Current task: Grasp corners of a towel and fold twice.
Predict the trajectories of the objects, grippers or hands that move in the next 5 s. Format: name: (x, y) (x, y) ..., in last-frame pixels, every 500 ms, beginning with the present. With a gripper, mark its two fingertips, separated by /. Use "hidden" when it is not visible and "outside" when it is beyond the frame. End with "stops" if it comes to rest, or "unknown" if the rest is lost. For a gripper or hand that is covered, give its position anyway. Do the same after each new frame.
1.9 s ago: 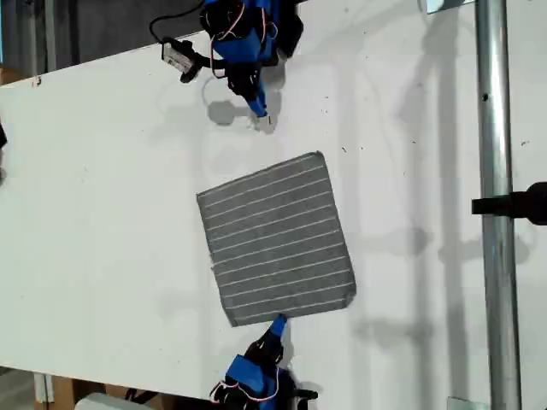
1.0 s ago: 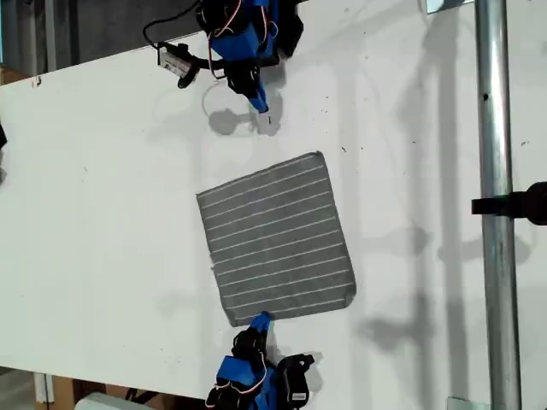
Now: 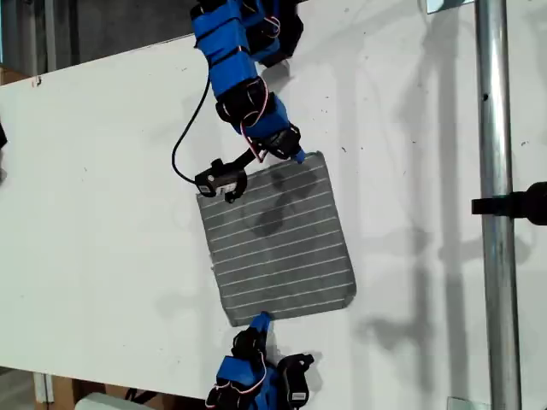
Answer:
grey striped towel: (277, 242) (277, 242) (277, 242) (275, 240) (273, 239) (273, 239) (273, 239) (273, 239) (273, 239) (278, 235) (283, 231)
robot's left gripper: (267, 314)/(267, 314) (267, 314)/(267, 314) (267, 314)/(267, 314) (267, 314)/(267, 314) (264, 313)/(264, 313) (279, 307)/(279, 307) (310, 294)/(311, 293) (322, 294)/(341, 280) (339, 290)/(352, 274) (339, 290)/(339, 289) (333, 291)/(334, 291)
robot's right gripper: (298, 160)/(296, 158) (299, 155)/(276, 141) (304, 160)/(284, 148) (302, 164)/(299, 162) (302, 165)/(301, 164) (302, 165)/(302, 164) (302, 165)/(302, 164) (302, 165)/(302, 164) (302, 165)/(302, 164) (302, 165)/(302, 164) (318, 158)/(317, 158)

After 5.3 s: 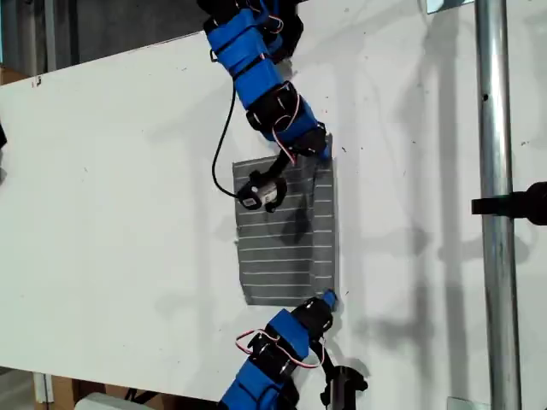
grey striped towel: (286, 228) (259, 230) (237, 232) (249, 232) (249, 231) (249, 231) (250, 230) (250, 230) (251, 234) (251, 246) (257, 194)
robot's left gripper: (331, 293)/(332, 293) (249, 286)/(249, 286) (222, 292)/(222, 291) (260, 294)/(261, 294) (262, 304)/(266, 289) (252, 322)/(252, 317) (274, 306)/(275, 304) (280, 313)/(280, 309) stops
robot's right gripper: (321, 157)/(320, 157) (232, 173)/(231, 173) (207, 174)/(207, 174) (252, 167)/(252, 167) (254, 154)/(245, 144) (236, 130)/(228, 113) (239, 109)/(241, 91) (244, 132)/(244, 110) (242, 159)/(243, 137) (245, 185)/(245, 174) (248, 143)/(248, 143)

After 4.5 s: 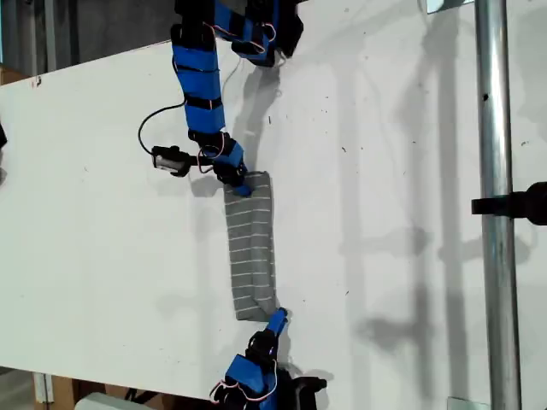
grey striped towel: (251, 246) (258, 190) (263, 178) (262, 190) (262, 196) (258, 191) (257, 187) (261, 189) (260, 189) (259, 190) (258, 193)
robot's right gripper: (245, 185)/(245, 176) (248, 138)/(248, 137) (247, 135)/(247, 135) (243, 200)/(243, 199) (251, 220)/(248, 201) (216, 170)/(216, 165) (228, 169)/(228, 169) (234, 168)/(232, 162) (231, 161)/(230, 143) (239, 171)/(238, 159) (231, 165)/(230, 161)

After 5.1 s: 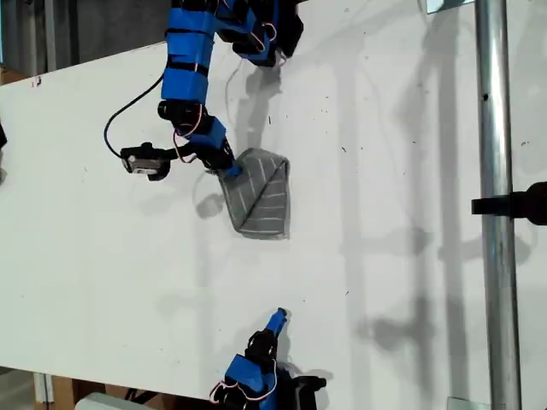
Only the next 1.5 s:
robot's right gripper: (234, 171)/(233, 167) (268, 203)/(263, 196) (222, 197)/(215, 183) (229, 125)/(229, 125)

